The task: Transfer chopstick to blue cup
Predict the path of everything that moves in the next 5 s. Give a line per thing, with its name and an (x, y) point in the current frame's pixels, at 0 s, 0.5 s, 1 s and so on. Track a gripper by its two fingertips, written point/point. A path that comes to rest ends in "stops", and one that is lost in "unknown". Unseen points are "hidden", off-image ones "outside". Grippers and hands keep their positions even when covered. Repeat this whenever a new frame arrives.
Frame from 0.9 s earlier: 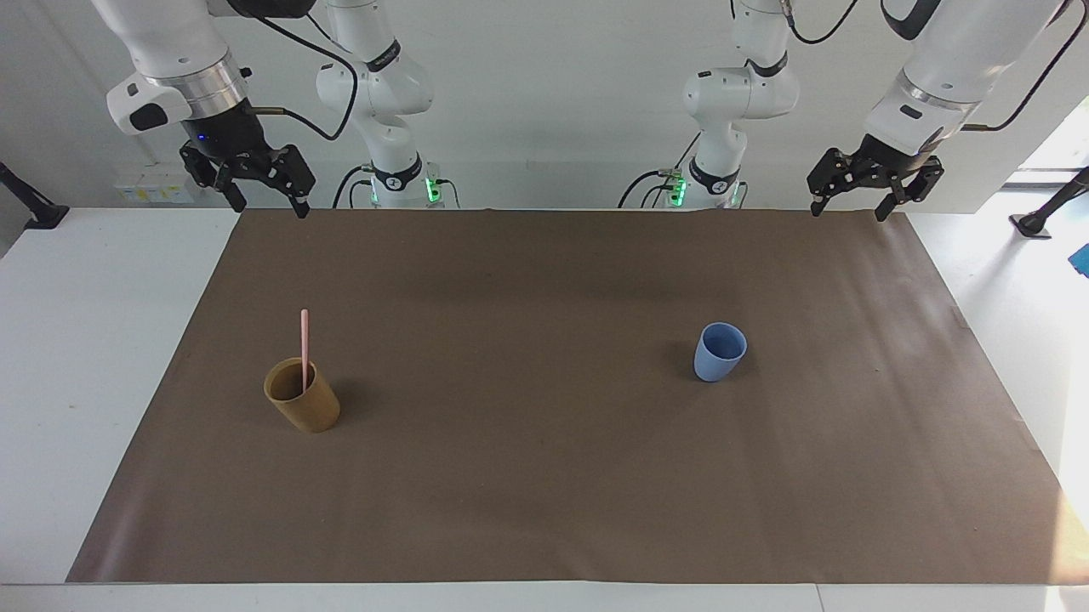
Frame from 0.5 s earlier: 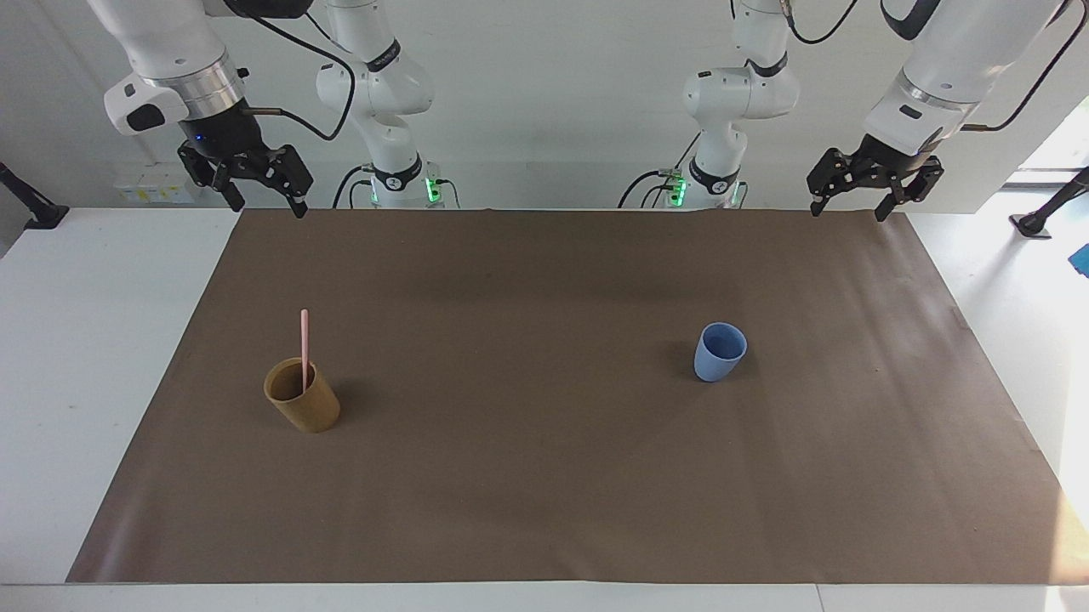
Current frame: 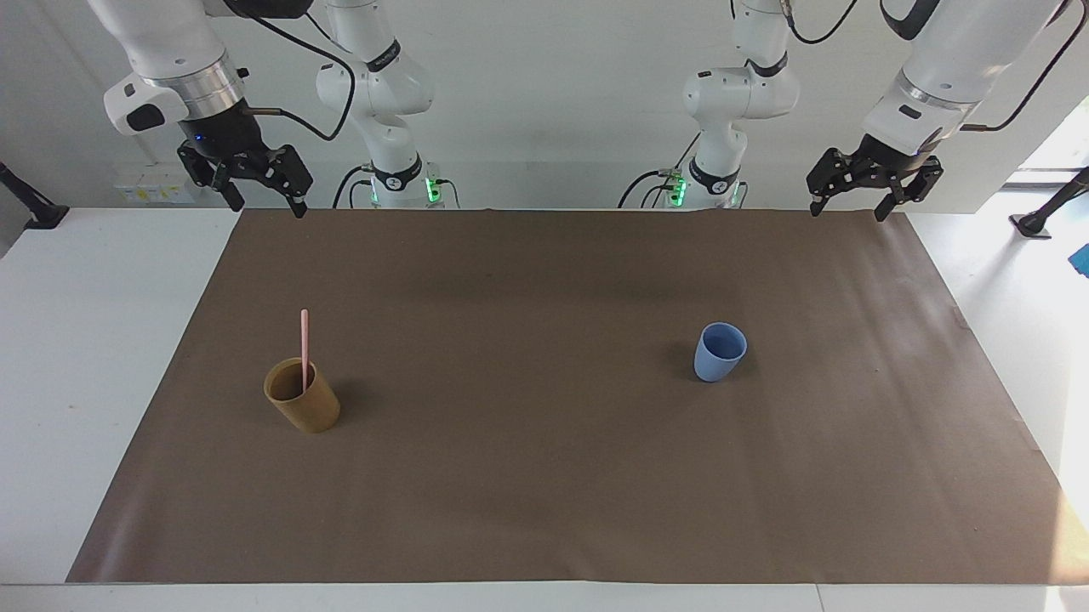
pink chopstick: (305, 364) (305, 364) (305, 364) (305, 364) (305, 364) (305, 365) (296, 362) (282, 325) (284, 302) (303, 293) (322, 289)
blue cup: (720, 352) (720, 352) (720, 352) (720, 352) (718, 351) (718, 350) (708, 342) (640, 325) (574, 324) (556, 332) (549, 340)
robot's left gripper: (819, 212)/(880, 216) (819, 212)/(879, 216) (798, 281)/(854, 282) (752, 355)/(798, 346) (730, 357)/(773, 349) (732, 356)/(760, 351) (729, 345)/(732, 345) (661, 320)/(663, 320) (585, 320)/(587, 320) (574, 328)/(576, 328) (567, 340)/(569, 340)
robot's right gripper: (241, 207)/(299, 212) (236, 211)/(295, 217) (239, 233)/(299, 238) (261, 279)/(316, 283) (282, 325)/(331, 328) (298, 333)/(316, 334) (295, 333)/(300, 334) (274, 282)/(279, 283) (273, 252)/(278, 252) (290, 249)/(294, 249) (316, 245)/(320, 246)

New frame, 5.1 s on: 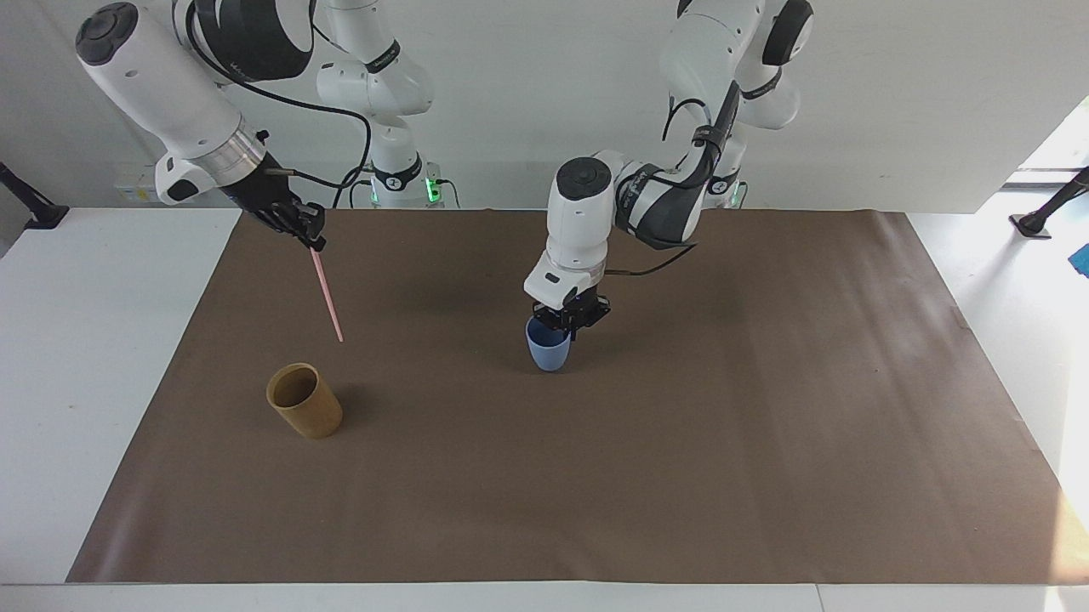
pink chopstick: (325, 289) (328, 289) (369, 288) (469, 278) (534, 279) (545, 303) (548, 321) (545, 325) (557, 321) (568, 318) (568, 318)
robot's left gripper: (566, 341)/(570, 340) (560, 340)/(603, 335) (641, 309)/(696, 307) (758, 261)/(820, 263) (811, 238)/(875, 245) (820, 235)/(881, 240) (833, 202)/(897, 207) (826, 203)/(887, 207) stops
robot's right gripper: (316, 245)/(320, 246) (320, 245)/(324, 246) (348, 245)/(352, 247) (473, 229)/(477, 231) (549, 240)/(552, 242) (552, 259)/(555, 261) (547, 289)/(550, 292) (538, 287)/(552, 298) (520, 281)/(556, 301) (441, 282)/(492, 289) (346, 259)/(406, 259)

